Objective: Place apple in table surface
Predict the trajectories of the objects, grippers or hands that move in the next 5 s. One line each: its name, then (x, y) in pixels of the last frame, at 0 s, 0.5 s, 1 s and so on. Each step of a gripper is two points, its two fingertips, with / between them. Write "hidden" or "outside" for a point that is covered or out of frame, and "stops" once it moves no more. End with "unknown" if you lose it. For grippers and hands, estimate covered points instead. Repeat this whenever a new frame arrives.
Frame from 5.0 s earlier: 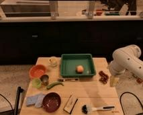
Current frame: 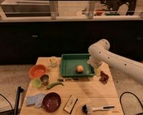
robot's right gripper: (97, 75)/(88, 63) (97, 74)/(87, 63) (97, 73)/(87, 62) (97, 72)/(86, 62) (97, 72)/(86, 62) (97, 71)/(85, 62) (97, 71)/(85, 62) (97, 70)/(85, 61) (96, 69)/(84, 61) (96, 69)/(83, 62) (95, 68)/(82, 62)

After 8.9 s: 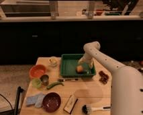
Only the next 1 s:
robot's right gripper: (91, 67)/(79, 63) (89, 67)/(76, 63) (86, 68)/(73, 66)

